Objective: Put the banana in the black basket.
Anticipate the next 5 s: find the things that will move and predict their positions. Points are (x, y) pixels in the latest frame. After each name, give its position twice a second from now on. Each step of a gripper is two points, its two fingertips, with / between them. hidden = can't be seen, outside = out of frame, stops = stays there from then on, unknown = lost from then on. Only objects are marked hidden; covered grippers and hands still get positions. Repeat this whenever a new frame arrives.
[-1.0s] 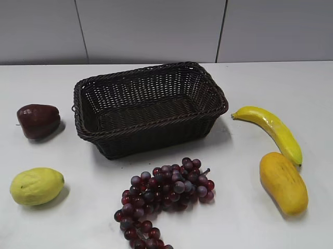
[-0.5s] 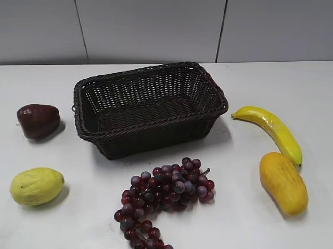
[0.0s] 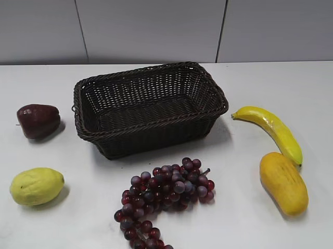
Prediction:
yellow banana: (273, 129) (273, 129) (273, 129) (273, 129) (273, 129) (270, 129) (273, 114) (250, 72) (214, 45) (174, 74) (160, 103)
robot's right gripper: outside outside outside (277, 103)/(310, 95) (263, 122)/(291, 114) (263, 138)/(287, 131) (271, 125)/(286, 121) (275, 59)/(292, 57) (208, 49)/(223, 44) (176, 87)/(190, 80) (173, 89)/(196, 76)

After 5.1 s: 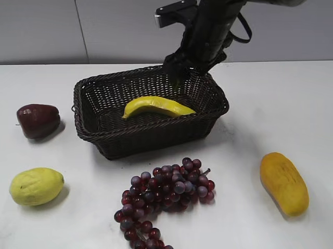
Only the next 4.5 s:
robot's right gripper: (176, 86)/(199, 73) (234, 46)/(265, 38) (314, 24)/outside outside outside stops

